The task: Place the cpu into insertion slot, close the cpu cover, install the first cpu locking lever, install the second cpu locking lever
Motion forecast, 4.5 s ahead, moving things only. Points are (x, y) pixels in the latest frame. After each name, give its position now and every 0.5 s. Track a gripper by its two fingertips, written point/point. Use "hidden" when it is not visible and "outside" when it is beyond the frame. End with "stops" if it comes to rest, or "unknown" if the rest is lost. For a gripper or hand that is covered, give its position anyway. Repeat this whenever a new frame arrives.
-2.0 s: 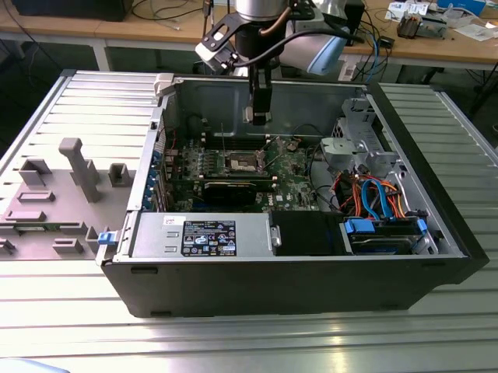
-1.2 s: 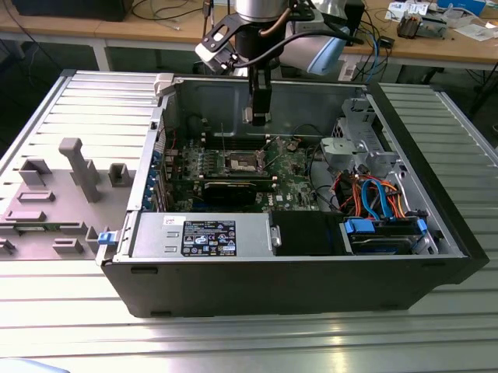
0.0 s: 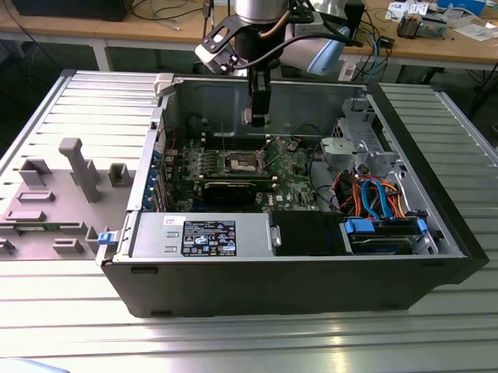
silver CPU chip: (256, 117) (256, 117) (255, 118) (254, 118) (254, 118) (254, 118) (254, 119) (253, 121) (253, 124) (252, 128)
gripper: (257, 126)/(255, 111) (256, 127)/(255, 112) (256, 127)/(254, 112) (255, 128)/(254, 113) (255, 128)/(253, 113) (255, 128)/(253, 113) (255, 128)/(253, 113) (255, 130)/(253, 115) (254, 134)/(252, 119) (253, 137)/(251, 122)

